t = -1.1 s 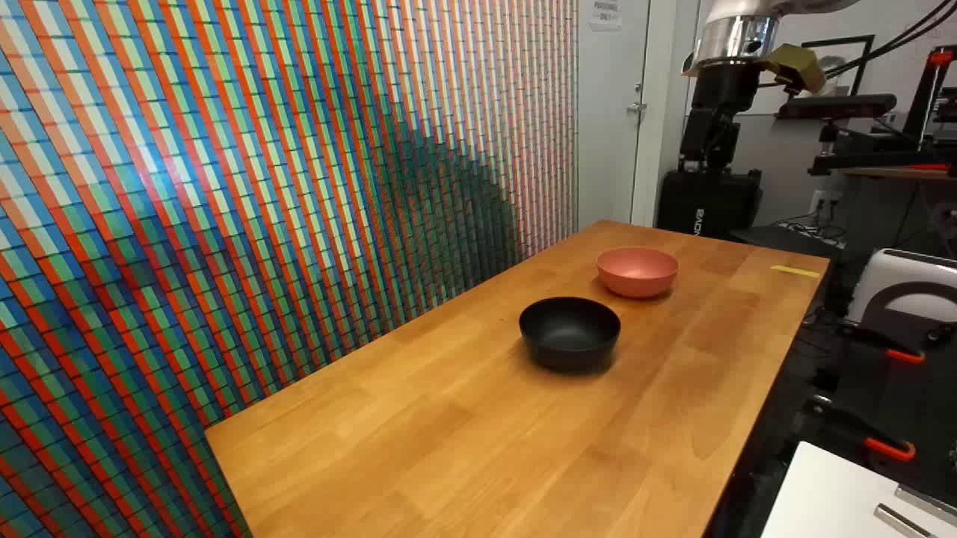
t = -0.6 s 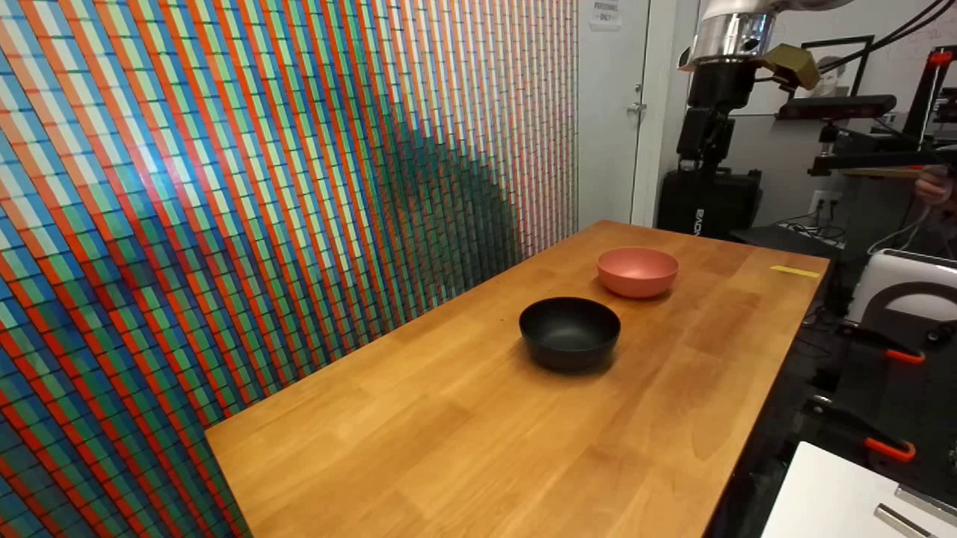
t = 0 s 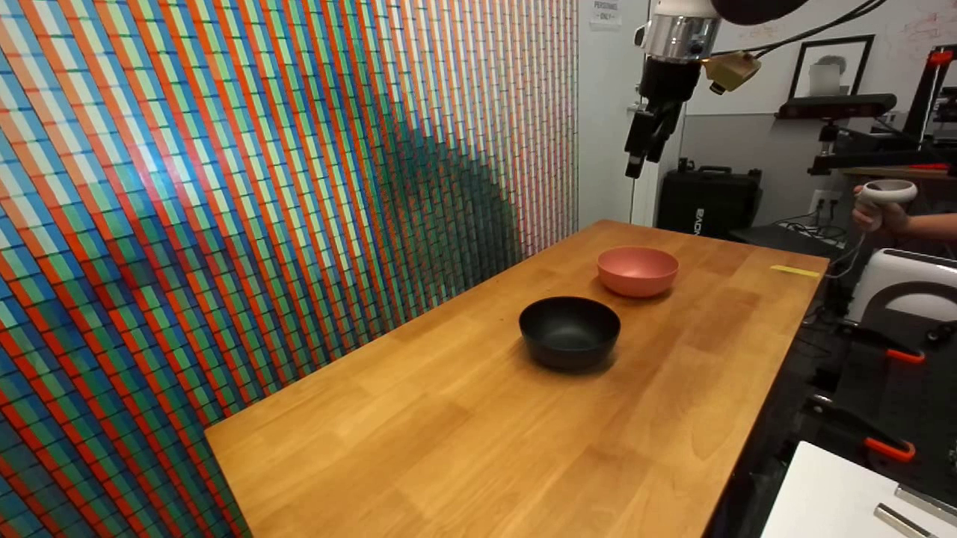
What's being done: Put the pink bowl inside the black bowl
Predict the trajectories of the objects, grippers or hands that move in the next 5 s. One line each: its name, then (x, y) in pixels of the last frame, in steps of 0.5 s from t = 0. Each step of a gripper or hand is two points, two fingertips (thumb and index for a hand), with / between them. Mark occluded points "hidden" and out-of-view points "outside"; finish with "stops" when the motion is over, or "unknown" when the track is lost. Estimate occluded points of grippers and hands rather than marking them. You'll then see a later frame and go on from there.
pink bowl: (637, 272) (637, 272) (637, 272) (637, 272) (636, 273) (624, 276) (597, 278) (581, 287) (574, 307) (571, 321) (572, 325)
human hand: (881, 196)/(855, 193) (872, 249)/(847, 247) (867, 273)/(841, 272) (865, 273)/(841, 273) (869, 263)/(846, 261) (885, 228)/(859, 229) (906, 204)/(878, 207) (910, 230)/(878, 229) (903, 257)/(868, 251) (901, 248)/(868, 244) (913, 214)/(882, 214)
gripper: (652, 162)/(634, 177) (644, 216)/(623, 233) (655, 259)/(634, 278) (641, 280)/(625, 295) (620, 290)/(617, 293) (607, 288)/(606, 289) (569, 282)/(568, 283) (562, 290)/(561, 291) (558, 322)/(557, 323) (563, 339)/(559, 349) (570, 319)/(557, 344)

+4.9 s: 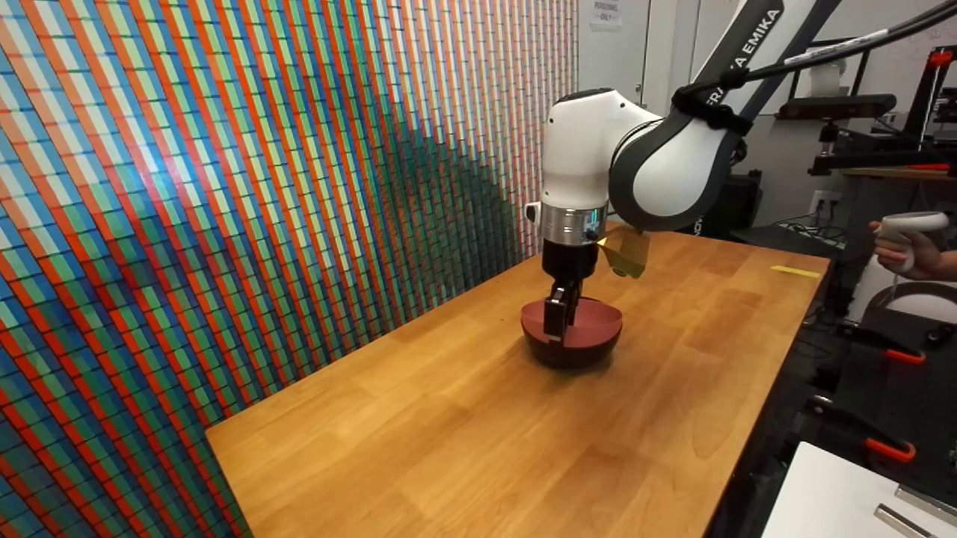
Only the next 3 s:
human hand: (905, 230)/(872, 227) (933, 173)/(908, 179) outside outside outside outside outside
gripper: (566, 327)/(556, 350) (585, 277)/(563, 293) (609, 206)/(585, 212) (646, 161)/(626, 169) (656, 150)/(636, 161) stops

